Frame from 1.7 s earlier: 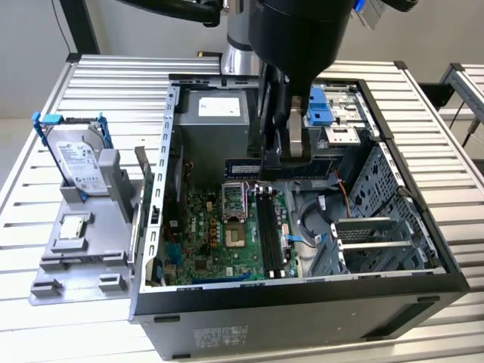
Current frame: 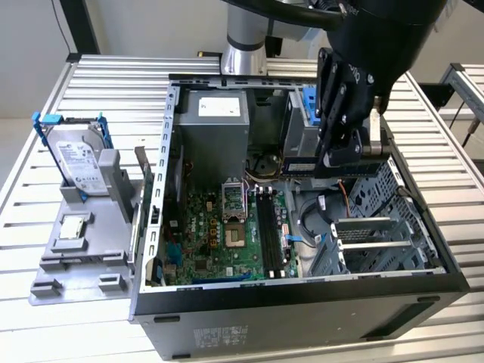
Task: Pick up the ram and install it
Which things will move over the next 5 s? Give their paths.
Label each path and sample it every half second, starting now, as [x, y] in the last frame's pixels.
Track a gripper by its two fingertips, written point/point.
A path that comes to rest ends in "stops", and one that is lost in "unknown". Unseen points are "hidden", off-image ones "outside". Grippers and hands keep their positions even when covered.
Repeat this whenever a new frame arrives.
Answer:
blue RAM stick: [331, 167] [337, 167] [342, 166] [342, 165] [342, 164] [339, 156] [333, 142] [327, 127] [324, 119] [321, 114] [319, 109]
black robot gripper: [321, 177]/[321, 174] [327, 177]/[326, 174] [333, 177]/[331, 174] [333, 176]/[331, 173] [333, 174]/[331, 171] [330, 165]/[328, 162] [325, 151]/[324, 148] [320, 137]/[319, 134] [316, 128]/[316, 125] [314, 123]/[313, 120] [312, 117]/[311, 115]

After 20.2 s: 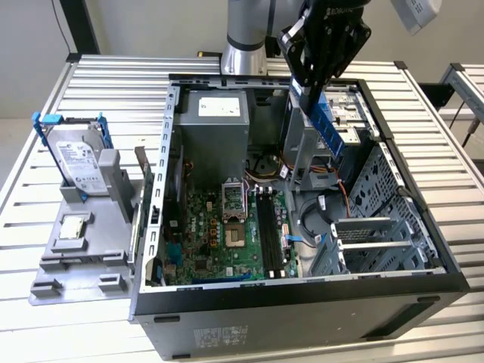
blue RAM stick: [315, 112] [315, 112] [314, 112] [313, 113] [313, 113] [312, 114] [313, 118] [313, 126] [312, 134] [312, 137] [311, 140]
black robot gripper: [304, 111]/[309, 110] [304, 112]/[309, 111] [304, 112]/[309, 111] [305, 112]/[310, 112] [305, 113]/[310, 112] [305, 114]/[310, 113] [305, 118]/[311, 117] [306, 126]/[311, 125] [305, 133]/[311, 132] [305, 135]/[310, 135] [304, 138]/[310, 137]

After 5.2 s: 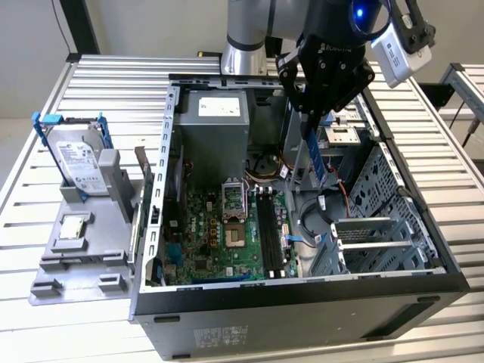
blue RAM stick: [311, 141] [311, 141] [310, 144] [308, 150] [307, 156] [306, 161] [305, 166] [303, 171] [302, 176] [297, 181] [293, 186]
black robot gripper: [304, 139]/[309, 138] [304, 139]/[309, 138] [303, 142]/[308, 142] [302, 147]/[307, 147] [301, 153]/[306, 152] [300, 158]/[305, 157] [299, 163]/[304, 162] [298, 167]/[303, 166] [296, 172]/[302, 171] [292, 177]/[297, 177] [288, 183]/[293, 182]

